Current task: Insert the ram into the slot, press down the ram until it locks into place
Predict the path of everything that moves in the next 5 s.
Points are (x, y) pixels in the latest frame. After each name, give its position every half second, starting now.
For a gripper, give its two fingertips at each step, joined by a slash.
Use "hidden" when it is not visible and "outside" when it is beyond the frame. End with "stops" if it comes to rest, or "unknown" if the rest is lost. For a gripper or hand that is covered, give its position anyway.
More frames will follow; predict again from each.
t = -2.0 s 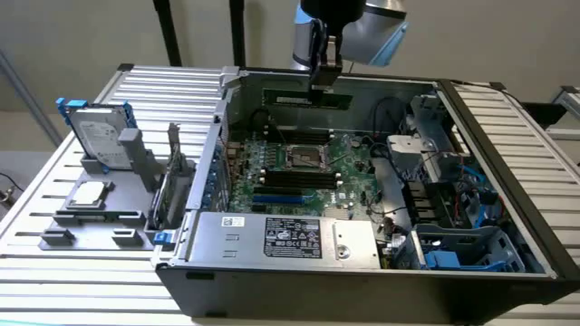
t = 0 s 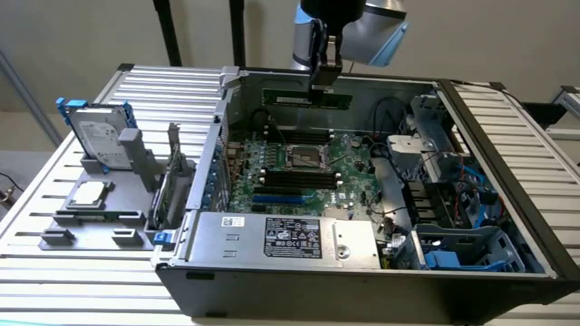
green RAM stick: (307, 100) (306, 102) (306, 108) (305, 112) (304, 118) (304, 123) (304, 129) (304, 133) (304, 137) (304, 141) (304, 145)
gripper: (313, 98)/(313, 99) (313, 100)/(313, 101) (312, 105)/(312, 107) (311, 111)/(311, 112) (310, 116)/(310, 117) (310, 121)/(310, 122) (310, 127)/(310, 128) (309, 132)/(309, 133) (309, 136)/(310, 137) (310, 140)/(310, 141) (309, 143)/(310, 145)

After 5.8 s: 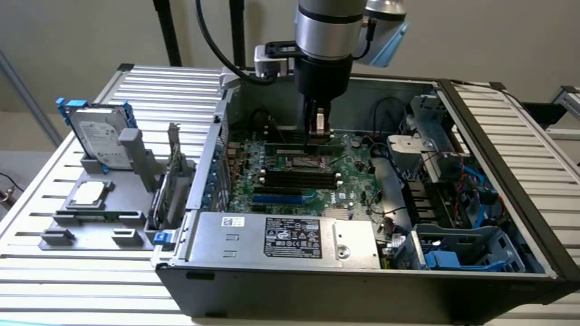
green RAM stick: (304, 150) (304, 153) (304, 157) (304, 160) (304, 162) (303, 166) (303, 169) (303, 171) stops
gripper: (308, 150)/(309, 151) (308, 152)/(308, 153) (309, 154)/(309, 156) (309, 157)/(309, 159) (308, 160)/(309, 162) (308, 163)/(308, 165) (307, 166)/(308, 168) (307, 169)/(307, 170) (307, 171)/(307, 173) stops

